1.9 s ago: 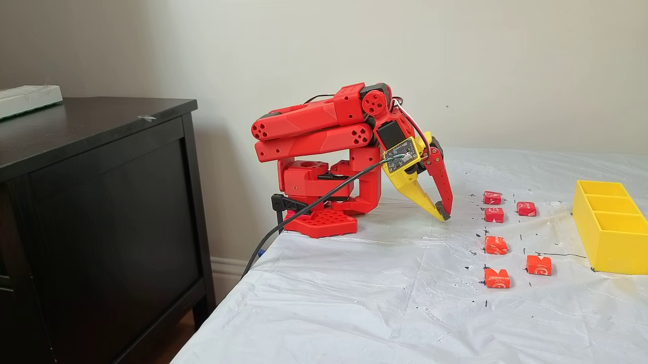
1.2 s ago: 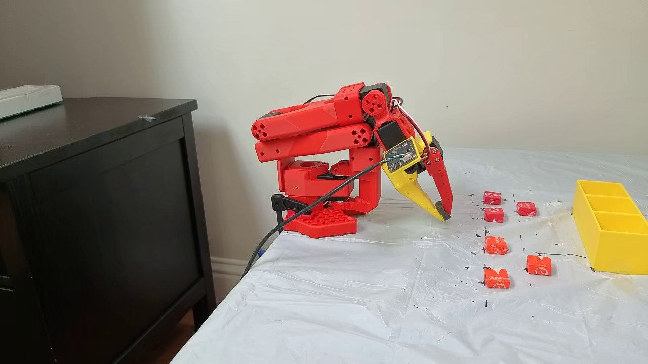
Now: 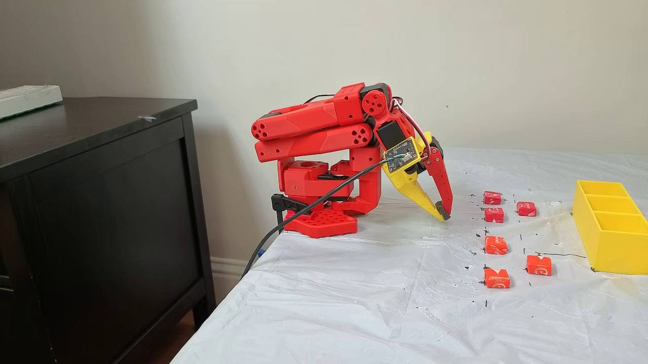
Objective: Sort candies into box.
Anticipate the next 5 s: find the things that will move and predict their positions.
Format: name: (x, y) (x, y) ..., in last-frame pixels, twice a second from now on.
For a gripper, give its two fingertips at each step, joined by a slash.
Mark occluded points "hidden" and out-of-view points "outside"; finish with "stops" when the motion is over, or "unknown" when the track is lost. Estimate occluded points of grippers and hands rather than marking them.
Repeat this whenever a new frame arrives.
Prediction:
yellow and red gripper: (443, 220)/(449, 217) (444, 220)/(453, 216) (447, 164)/(453, 161) (454, 147)/(458, 145) (462, 157)/(467, 155) (470, 166)/(476, 166) (475, 174)/(493, 173) (476, 180)/(516, 177) (475, 186)/(520, 183) (473, 193)/(519, 189) (471, 200)/(518, 196)

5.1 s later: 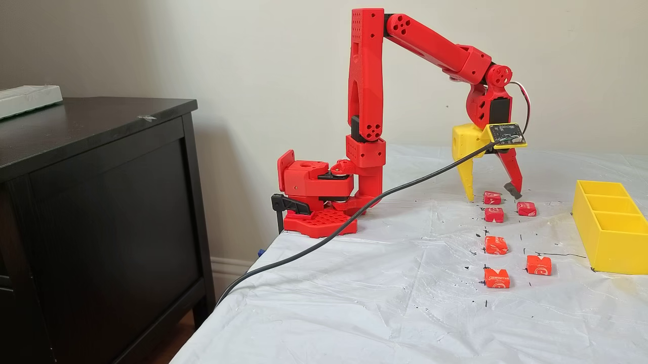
red wrapped candy: (492, 198) (487, 198) (487, 171) (516, 166) (553, 167) (589, 168) hidden hidden hidden hidden hidden
yellow and red gripper: (471, 201)/(517, 197) (475, 203)/(501, 202) (477, 177)/(497, 177) (507, 171)/(528, 170) (544, 174)/(566, 169) (581, 176)/(604, 169) (572, 176)/(590, 171) (552, 176)/(564, 173) (535, 178)/(544, 177) (526, 188)/(549, 185) (517, 198)/(554, 194)

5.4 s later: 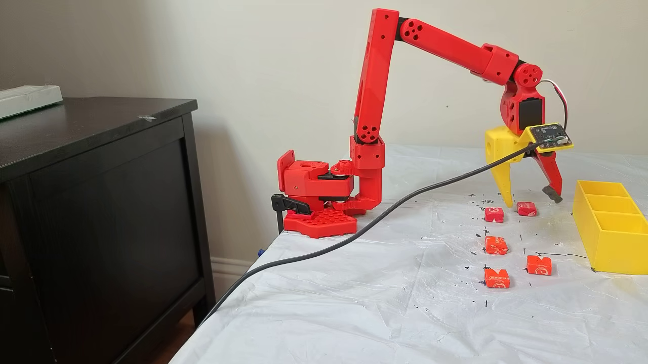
red wrapped candy: (526, 208) (526, 208) (522, 209) (528, 192) (585, 171) (598, 181) (604, 183) (609, 182) hidden hidden hidden
yellow and red gripper: (509, 206)/(558, 201) (507, 212)/(555, 206) (507, 212)/(537, 209) (515, 195)/(539, 193) (573, 177)/(599, 171) (587, 188)/(612, 182) (590, 189)/(619, 183) (592, 186)/(632, 176) (590, 188)/(642, 171) (540, 180)/(564, 173) (495, 182)/(523, 180)

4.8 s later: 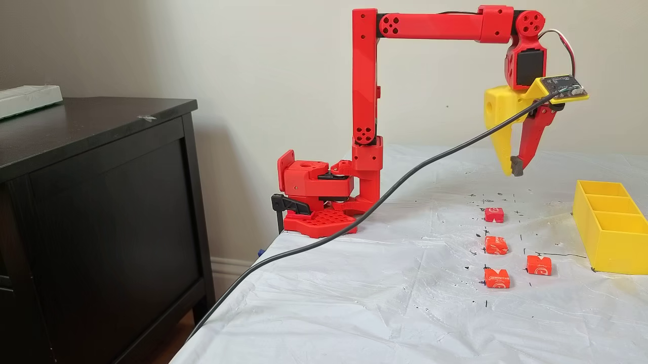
red wrapped candy: (494, 214) (494, 214) (494, 214) (494, 214) (494, 214) (494, 214) (532, 204) (569, 193) (606, 183) (620, 197) (624, 196)
yellow and red gripper: (509, 175)/(517, 175) (475, 192)/(531, 187) (480, 203)/(537, 194) (481, 209)/(535, 201) (477, 214)/(529, 210) (473, 219)/(522, 218) (513, 211)/(555, 208) (553, 202)/(588, 198) (592, 193)/(621, 187) (606, 205)/(635, 200) (611, 204)/(641, 196)

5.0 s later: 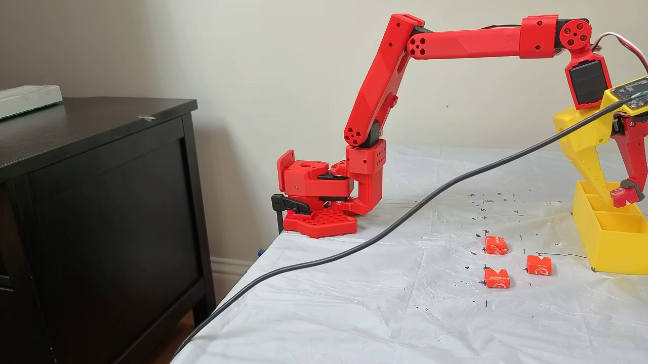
yellow and red gripper: (611, 204)/(640, 199) (609, 202)/(642, 165) (581, 190)/(592, 187) (518, 185)/(528, 183) (491, 208)/(526, 206) (469, 229)/(525, 227) (476, 234)/(530, 231) (479, 240)/(533, 236) (478, 245)/(530, 242) (479, 249)/(525, 247) (477, 247)/(502, 247)

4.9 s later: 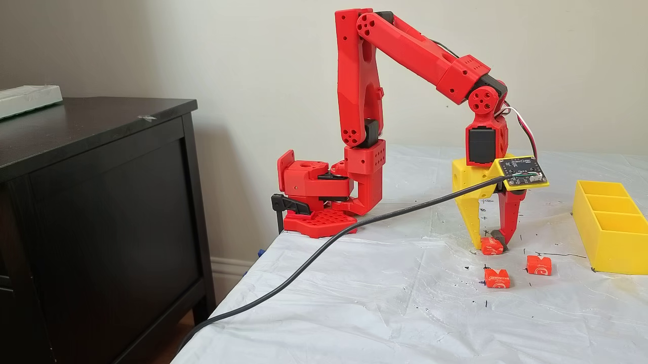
orange wrapped candy: (492, 246) (542, 189) (587, 157) hidden hidden hidden hidden hidden hidden hidden hidden
yellow and red gripper: (479, 249)/(503, 249) (530, 195)/(555, 191) (577, 164)/(601, 154) (583, 170)/(615, 152) (582, 177)/(626, 148) (575, 182)/(625, 150) (551, 181)/(571, 170) (523, 203)/(531, 202) (510, 235)/(543, 237) (513, 253)/(566, 256) (520, 265)/(579, 266)

